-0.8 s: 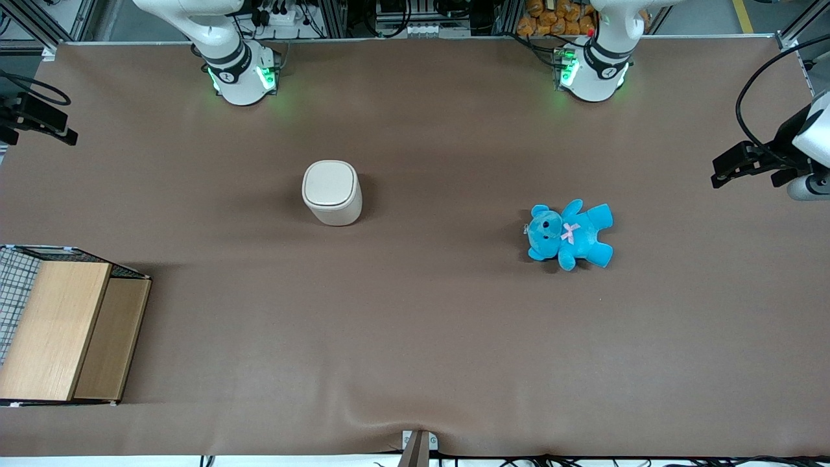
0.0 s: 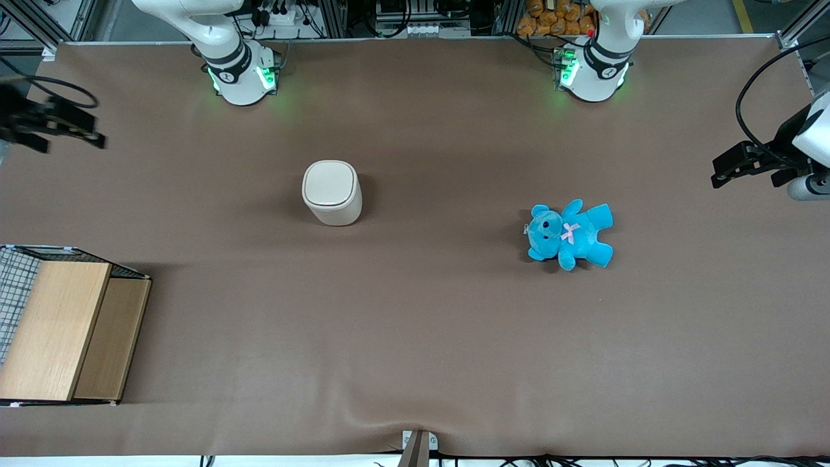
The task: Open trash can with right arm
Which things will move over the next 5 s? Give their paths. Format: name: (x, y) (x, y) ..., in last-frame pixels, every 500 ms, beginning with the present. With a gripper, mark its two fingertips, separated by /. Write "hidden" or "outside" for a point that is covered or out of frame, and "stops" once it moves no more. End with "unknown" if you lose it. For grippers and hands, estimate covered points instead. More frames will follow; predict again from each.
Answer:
gripper: (53, 148)/(106, 144) (179, 159)/(226, 150) (237, 164)/(281, 160) (286, 165)/(309, 166) (306, 178)/(306, 178) (307, 175)/(308, 175) (308, 177)/(309, 177) (309, 179)/(309, 179) (308, 179)/(308, 179) (295, 170)/(295, 170) (240, 182)/(240, 182)

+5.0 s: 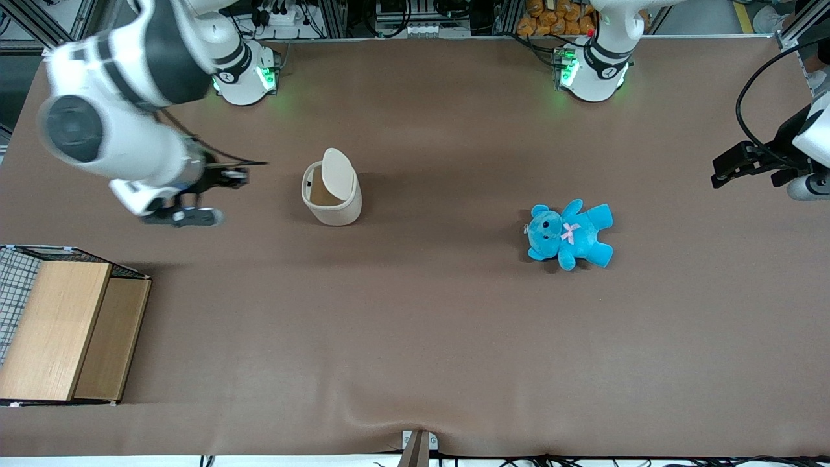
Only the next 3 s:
gripper: (234, 185)/(234, 185) (127, 201)/(141, 200) (20, 154)/(73, 155) (1, 111)/(55, 114) outside/(44, 108) stops

